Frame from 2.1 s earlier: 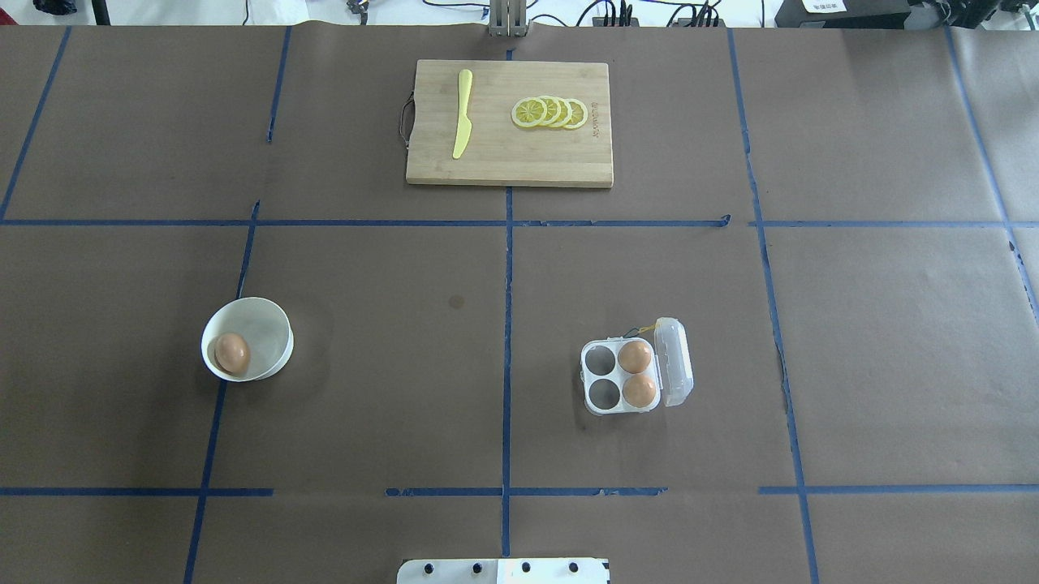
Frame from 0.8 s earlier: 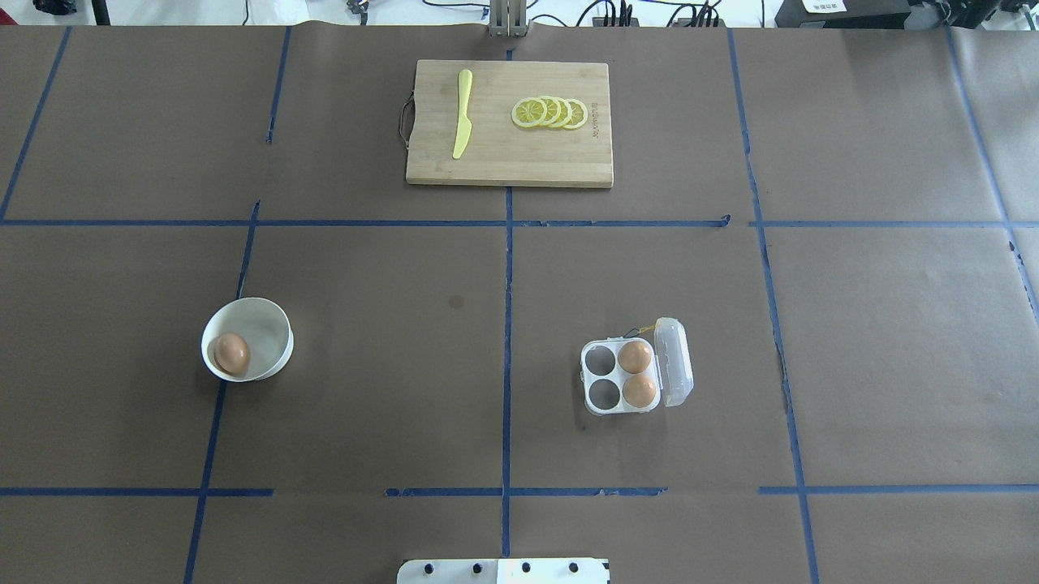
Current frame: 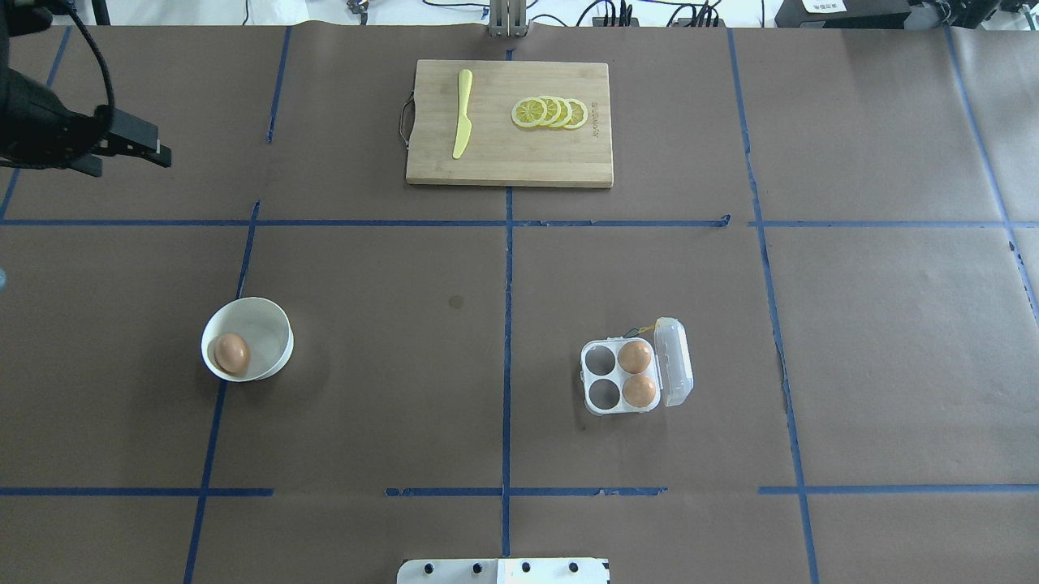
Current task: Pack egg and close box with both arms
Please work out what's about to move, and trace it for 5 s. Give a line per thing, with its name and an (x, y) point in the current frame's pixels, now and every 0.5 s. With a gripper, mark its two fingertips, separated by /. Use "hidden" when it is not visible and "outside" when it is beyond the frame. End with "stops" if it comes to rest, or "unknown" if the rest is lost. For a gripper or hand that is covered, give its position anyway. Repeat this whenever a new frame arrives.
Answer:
robot's left gripper: (104, 170)/(169, 162) (173, 264)/(239, 250) (206, 314)/(263, 300) (214, 330)/(267, 317) (215, 337)/(266, 325) (216, 345)/(268, 334) (217, 349)/(269, 338) (221, 351)/(269, 341) (225, 351)/(268, 342) stops

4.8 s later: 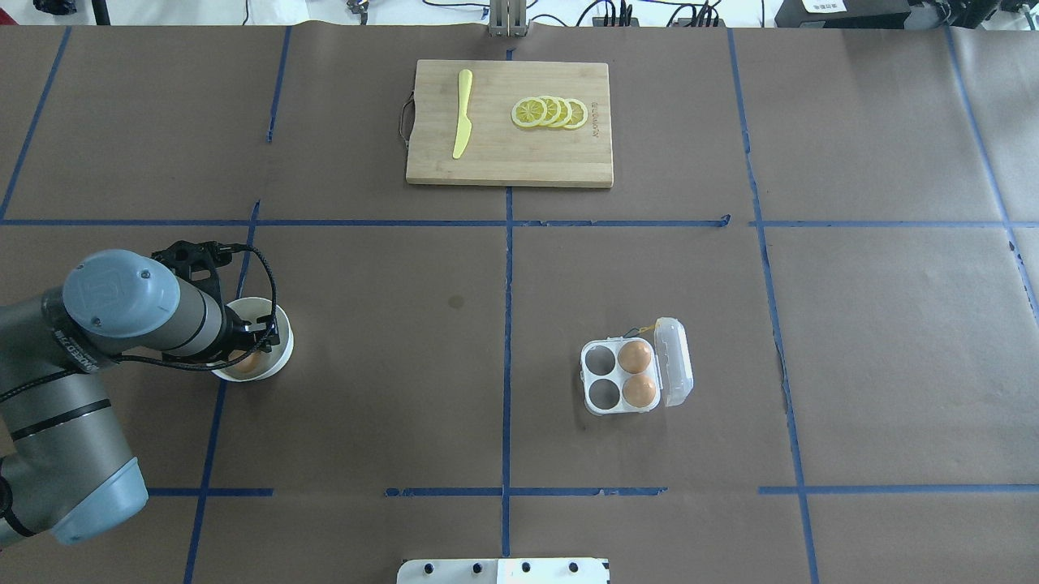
brown egg: (248, 352) (248, 347) (245, 337) (369, 307) (495, 318) (587, 330) (600, 337) (605, 345) (605, 351) stops
robot's left gripper: (230, 353)/(266, 346) (234, 347)/(266, 340) (223, 334)/(258, 326) (347, 300)/(381, 292) (488, 327)/(519, 323) (577, 331)/(608, 330) (589, 339)/(620, 339) (594, 345)/(627, 345) (584, 344)/(645, 344) (549, 313)/(616, 314) (480, 274)/(547, 277)
robot's right gripper: outside outside outside outside outside outside outside outside outside outside (948, 203)/(998, 218)

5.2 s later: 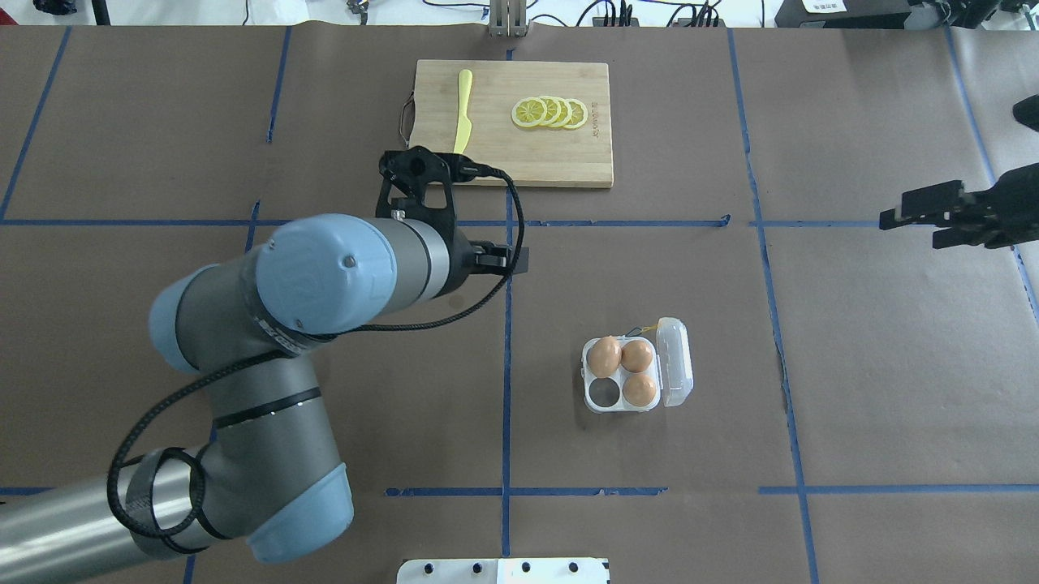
robot's left gripper: (444, 249)/(512, 256) (318, 180)/(388, 197) (187, 100)/(262, 121) (128, 60)/(206, 87) (118, 61)/(195, 89) (106, 75)/(182, 105) (54, 98)/(124, 138) outside outside outside outside
robot's right gripper: (886, 222)/(936, 239) (785, 276)/(831, 292) (745, 330)/(768, 337) (704, 367)/(704, 367) (601, 357)/(601, 357) (531, 340)/(533, 340) (526, 264)/(577, 278) (642, 177)/(710, 184) (867, 147)/(936, 130) outside outside

